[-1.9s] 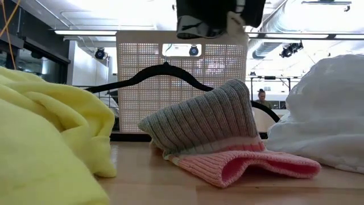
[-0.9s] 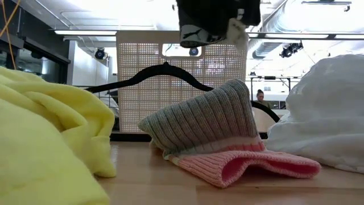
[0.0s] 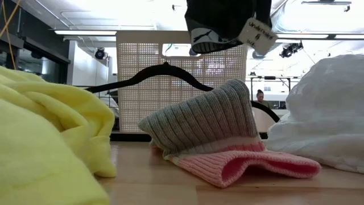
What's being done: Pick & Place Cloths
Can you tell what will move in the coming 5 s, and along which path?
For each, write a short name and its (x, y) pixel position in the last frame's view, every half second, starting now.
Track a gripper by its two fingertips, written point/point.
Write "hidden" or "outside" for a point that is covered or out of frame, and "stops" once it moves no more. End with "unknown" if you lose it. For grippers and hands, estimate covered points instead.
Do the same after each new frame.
black underwear: (227, 19) (223, 20) (216, 22) (182, 11) (150, 4) (126, 13) (113, 36) (104, 62) (94, 88) (101, 107) (101, 107)
robot's left gripper: outside outside outside outside outside outside (119, 24)/(119, 24) (108, 55)/(108, 55) (105, 81)/(105, 81) (97, 104)/(97, 105) (97, 107)/(97, 107)

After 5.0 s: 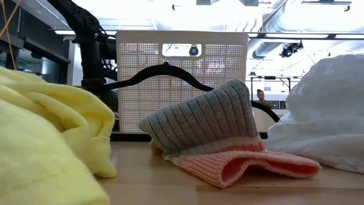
robot's left gripper: (97, 107)/(97, 107) (99, 99)/(99, 101) (98, 83)/(104, 83) (104, 82)/(104, 82) (102, 94)/(102, 94) (100, 106)/(100, 106) (98, 114)/(98, 114) (99, 99)/(102, 98) (100, 66)/(106, 63) (85, 53)/(91, 47) (87, 44)/(90, 36)

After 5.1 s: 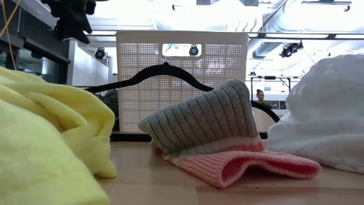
robot's left gripper: (87, 42)/(89, 34) (67, 38)/(64, 26) (39, 26)/(28, 10) outside outside outside outside outside outside outside outside

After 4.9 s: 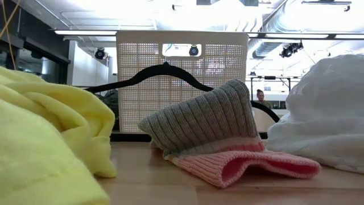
blue sock: hidden hidden hidden (184, 7) (183, 7) (183, 9) (199, 12) (242, 26) (264, 51) (277, 68) (277, 86)
robot's right gripper: outside outside outside outside outside outside outside outside (255, 31)/(255, 31) (267, 52)/(267, 52) (270, 72)/(270, 72)

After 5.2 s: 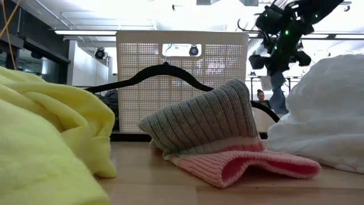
blue sock: (278, 93) (283, 105) (284, 108) hidden hidden hidden hidden hidden hidden hidden hidden
robot's right gripper: (269, 78)/(269, 77) (276, 92)/(276, 92) (277, 96)/(279, 96) (267, 94)/(278, 96) (255, 76)/(265, 83) (254, 47)/(260, 59) (261, 17)/(262, 36) outside/(279, 16) outside/(328, 9) outside outside

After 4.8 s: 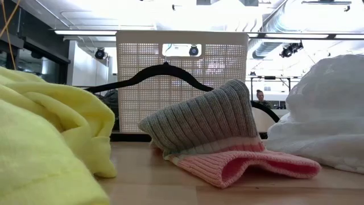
white garment: (329, 116) (329, 116) (328, 115) (328, 114) (328, 113) (316, 97) (303, 81) (292, 70) (282, 63) (279, 38) (289, 25)
grey and pink knit garment: (225, 136) (225, 136) (225, 136) (225, 136) (225, 136) (225, 136) (225, 136) (216, 134) (202, 132) stops
robot's left gripper: outside (140, 2)/outside (140, 2)/outside (140, 2)/outside (140, 2)/outside (140, 2)/outside (140, 2)/outside (140, 2)/outside (140, 1)/outside outside outside

